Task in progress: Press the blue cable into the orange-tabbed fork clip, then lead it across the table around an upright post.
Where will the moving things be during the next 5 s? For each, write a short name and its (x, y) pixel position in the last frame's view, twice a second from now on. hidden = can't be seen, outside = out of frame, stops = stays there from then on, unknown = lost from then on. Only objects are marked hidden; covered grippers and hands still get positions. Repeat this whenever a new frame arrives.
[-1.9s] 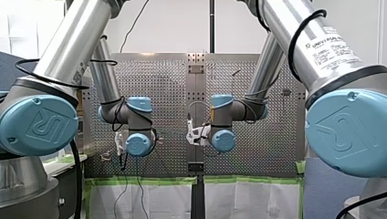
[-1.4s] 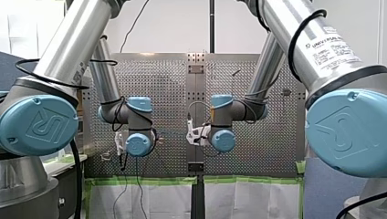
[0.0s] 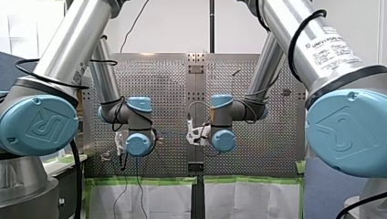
robot's left gripper: (152, 134) (152, 134) (152, 134) (152, 134) (152, 134) (150, 143) (150, 143) (150, 143) (150, 138) (146, 137) (144, 141)
robot's right gripper: (208, 129) (207, 129) (207, 129) (208, 129) (208, 129) (209, 139) (209, 139) (209, 139) (208, 138) (202, 136) (199, 140)

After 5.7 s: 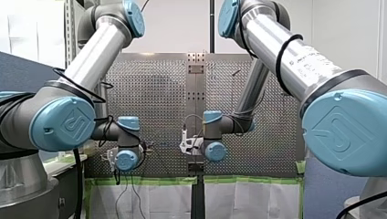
robot's left gripper: (142, 146) (140, 151) (141, 152) (134, 159) (132, 155) (135, 152) (136, 151) (137, 150) (138, 150) (138, 148) (138, 146)
robot's right gripper: (197, 141) (197, 144) (198, 146) (195, 147) (193, 146) (195, 146) (197, 146) (198, 150) (201, 153) (202, 154) (205, 153)

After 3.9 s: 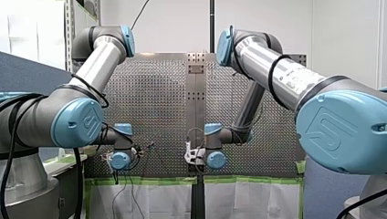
robot's right gripper: (200, 152) (201, 154) (205, 153) (208, 155) (209, 149) (211, 143) stops

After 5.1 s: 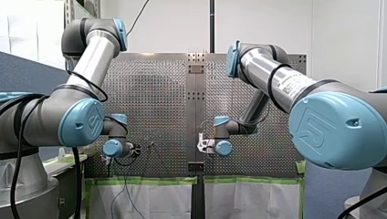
blue cable: (129, 169) (137, 167) (144, 165) stops
robot's left gripper: (138, 151) (139, 146) (142, 149) (144, 147) (145, 147) (145, 148) (144, 148) (141, 150) (141, 150) (150, 146) (159, 140)

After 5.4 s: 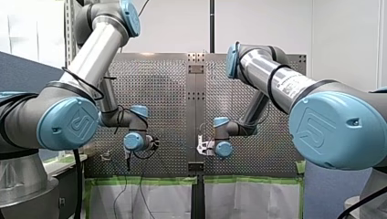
blue cable: (144, 165) (144, 165) (144, 165) (144, 165) (144, 165) (144, 165) (144, 164) (145, 161) (146, 159) (148, 154) (150, 148)
robot's left gripper: (156, 143) (157, 143) (159, 143) (160, 141) (160, 142) (162, 142) (161, 143) (158, 144) (163, 137) (167, 126) (168, 113)
robot's right gripper: (213, 146) (212, 146) (211, 146) (210, 146) (210, 146) (210, 146) (210, 146) (210, 146) (210, 135) (208, 124) (209, 110)

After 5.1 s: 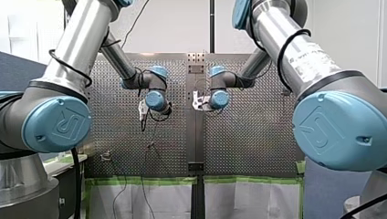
blue cable: (150, 147) (152, 142) (153, 138) (154, 136) (154, 133) (155, 132) (156, 131) (158, 131) (159, 131) stops
robot's left gripper: (168, 110) (170, 90) (173, 79) (175, 73) (181, 63) (185, 57) (191, 57) (199, 54) (206, 53) (212, 56) (217, 61)
robot's right gripper: (209, 106) (210, 88) (212, 70) (217, 53) (222, 53) (228, 54) (235, 54) (242, 55) (249, 55) (255, 56) (256, 61)

